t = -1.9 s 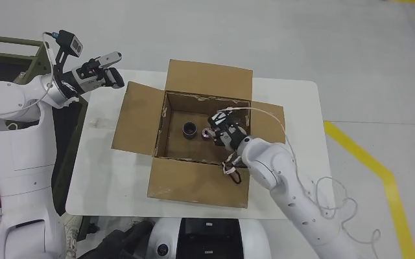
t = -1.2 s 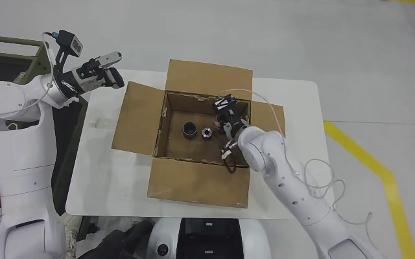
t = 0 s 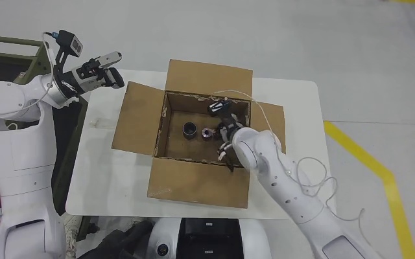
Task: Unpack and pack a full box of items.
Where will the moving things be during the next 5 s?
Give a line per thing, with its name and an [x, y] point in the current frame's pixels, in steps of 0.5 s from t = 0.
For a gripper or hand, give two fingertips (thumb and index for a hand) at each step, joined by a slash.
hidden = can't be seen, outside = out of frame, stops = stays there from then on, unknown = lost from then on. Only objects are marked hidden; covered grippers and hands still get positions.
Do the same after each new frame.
hand on the right: [211, 132]/[223, 124] [204, 132]/[219, 134] [206, 141]/[224, 146] [247, 134]/[267, 132] [282, 130]/[299, 127] [299, 129]/[308, 134] [301, 128]/[304, 138] [295, 134]/[299, 145] [288, 142]/[293, 153] [272, 146]/[278, 154] [250, 148]/[257, 148]
robot's right gripper: [206, 132]/[233, 118] [201, 136]/[232, 117] [205, 143]/[239, 116] [243, 138]/[275, 118] [284, 129]/[299, 125] [302, 128]/[304, 133] [302, 128]/[304, 133] [286, 132]/[286, 140] [281, 141]/[275, 144] [288, 146]/[273, 141] [261, 153]/[252, 142]

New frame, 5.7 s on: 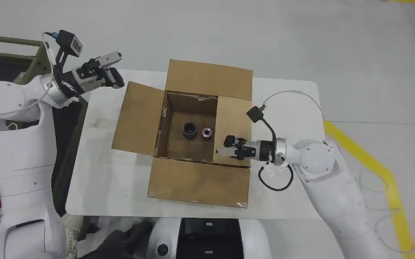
hand on the left: [120, 55]/[122, 85] [120, 55]/[122, 85] [120, 55]/[122, 85] [120, 55]/[122, 85] [120, 55]/[122, 85] [117, 55]/[120, 85] [114, 54]/[117, 85] [121, 59]/[121, 87] [144, 73]/[136, 92] [141, 73]/[134, 96] [166, 81]/[156, 102]
hand on the right: [219, 152]/[227, 141] [227, 146]/[234, 136] [263, 130]/[264, 129] [289, 123]/[284, 131] [294, 121]/[288, 131] stops
robot's left gripper: [126, 75]/[118, 55] [126, 75]/[118, 55] [126, 75]/[118, 55] [126, 75]/[118, 55] [126, 75]/[118, 55] [126, 75]/[118, 55] [124, 74]/[117, 54] [123, 81]/[121, 61] [139, 89]/[143, 72] [147, 91]/[139, 73] [165, 95]/[163, 80]
robot's right gripper: [217, 152]/[225, 143] [220, 149]/[226, 140] [277, 124]/[272, 124] [295, 121]/[287, 124] stops

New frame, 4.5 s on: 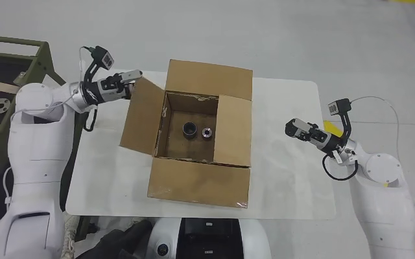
cardboard box: [201, 132] [202, 133] [203, 133] [203, 133] [203, 133] [203, 133] [203, 133] [203, 133] [203, 135] [203, 140] [202, 142]
hand on the left: [141, 73]/[134, 96] [166, 81]/[156, 102] [186, 92]/[171, 110] [191, 93]/[174, 111] [187, 82]/[171, 102] [181, 67]/[165, 90] [176, 54]/[160, 79] [181, 53]/[165, 80] [175, 48]/[164, 75] [172, 51]/[167, 84] [176, 74]/[169, 102]
robot's left gripper: [147, 91]/[139, 73] [165, 95]/[163, 80] [180, 105]/[186, 93] [181, 106]/[194, 98] [166, 82]/[169, 63] [159, 70]/[166, 50] [164, 73]/[176, 53] [169, 74]/[182, 53] [172, 73]/[174, 46] [175, 79]/[169, 49] [176, 97]/[173, 73]

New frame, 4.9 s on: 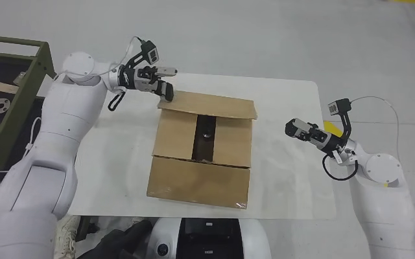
cardboard box: [202, 142] [202, 142] [202, 142] [202, 142] [202, 142] [202, 142] [202, 142] [202, 142] [202, 142] [202, 135] [202, 132]
hand on the left: [176, 71]/[169, 100] [174, 83]/[167, 109] [173, 88]/[165, 112] stops
hand on the right: [294, 121]/[288, 131] [294, 121]/[288, 131] [294, 121]/[288, 131] [294, 121]/[288, 131] [294, 121]/[288, 131] [293, 131]/[284, 143] [273, 157]/[268, 167] [255, 172]/[253, 183] [252, 177]/[248, 185] [261, 175]/[249, 181] [263, 165]/[248, 172]
robot's left gripper: [177, 94]/[174, 70] [174, 105]/[173, 84] [171, 108]/[172, 87] stops
robot's right gripper: [295, 121]/[287, 124] [295, 121]/[287, 124] [295, 121]/[287, 124] [295, 121]/[287, 124] [295, 121]/[287, 124] [293, 129]/[281, 135] [273, 158]/[265, 165] [257, 176]/[251, 180] [255, 176]/[243, 181] [266, 175]/[247, 177] [267, 166]/[245, 169]

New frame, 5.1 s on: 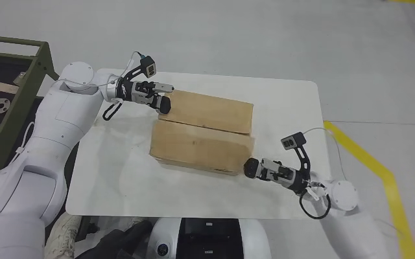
hand on the left: [173, 88]/[165, 113] [173, 88]/[165, 113] [173, 88]/[164, 113] [173, 88]/[163, 113] [173, 88]/[163, 113] [173, 88]/[163, 113] [167, 84]/[161, 111] [137, 66]/[150, 99] [117, 75]/[135, 106] [110, 83]/[131, 111] [102, 92]/[128, 117]
hand on the right: [263, 161]/[247, 169] [254, 144]/[243, 154] [253, 127]/[245, 139] [252, 122]/[245, 137] stops
robot's left gripper: [171, 108]/[172, 87] [171, 108]/[172, 87] [171, 108]/[172, 87] [171, 108]/[172, 87] [171, 108]/[172, 87] [171, 108]/[172, 87] [172, 107]/[172, 86] [156, 91]/[135, 65] [136, 96]/[115, 74] [133, 98]/[115, 77] [128, 103]/[102, 85]
robot's right gripper: [264, 162]/[244, 165] [255, 144]/[241, 149] [255, 125]/[244, 134] [253, 121]/[244, 133] stops

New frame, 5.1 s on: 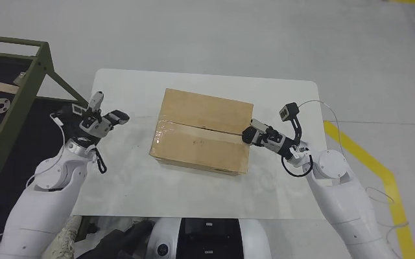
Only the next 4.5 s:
clear tape strip: [118, 124] [118, 124] [118, 123] [114, 119] [108, 107] [110, 101] [120, 100] [139, 98] [165, 104] [175, 115]
hand on the left: [101, 93]/[127, 118] [126, 118]/[143, 141] [132, 109]/[146, 132] [129, 105]/[141, 124] [126, 100]/[138, 114] [129, 95]/[142, 110] [138, 92]/[153, 113] [161, 92]/[171, 114] [187, 101]/[187, 118] [193, 106]/[183, 114]
robot's left gripper: [126, 109]/[99, 93] [143, 136]/[125, 121] [145, 123]/[132, 107] [139, 116]/[129, 105] [133, 106]/[124, 98] [139, 101]/[128, 94] [149, 105]/[134, 93] [168, 105]/[161, 93] [187, 109]/[187, 102] [194, 114]/[203, 115]

